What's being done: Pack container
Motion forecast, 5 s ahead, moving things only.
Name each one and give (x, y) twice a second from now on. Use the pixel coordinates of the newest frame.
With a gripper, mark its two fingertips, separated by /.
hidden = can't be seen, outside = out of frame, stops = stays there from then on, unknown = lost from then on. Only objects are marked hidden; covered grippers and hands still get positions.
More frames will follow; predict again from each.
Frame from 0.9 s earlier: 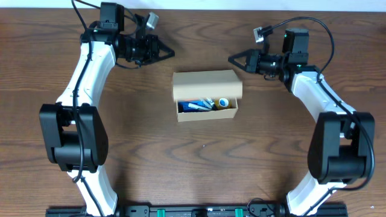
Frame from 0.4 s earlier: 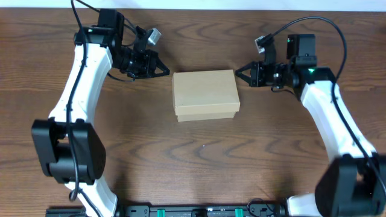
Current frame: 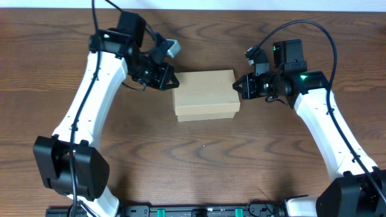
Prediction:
robot's left gripper: (177, 85)/(177, 85) (180, 106)/(180, 107) (179, 109)/(180, 109) (175, 114)/(176, 114) (178, 158)/(178, 158) (173, 144)/(199, 163) (173, 144)/(199, 163) (147, 128)/(178, 142) (109, 116)/(143, 118) (110, 133)/(140, 135) (110, 135)/(139, 137)
robot's right gripper: (235, 86)/(235, 86) (236, 103)/(236, 103) (236, 106)/(236, 106) (244, 104)/(244, 104) (265, 152)/(265, 152) (250, 163)/(278, 152) stops

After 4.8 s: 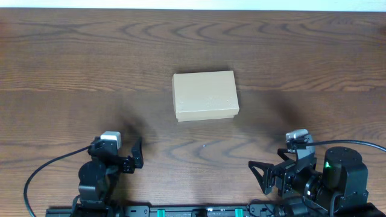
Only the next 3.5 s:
robot's right gripper: (250, 163)/(278, 152) (250, 163)/(278, 152) (250, 163)/(278, 152) (250, 163)/(278, 152) (239, 163)/(265, 143) (230, 169)/(252, 149) stops

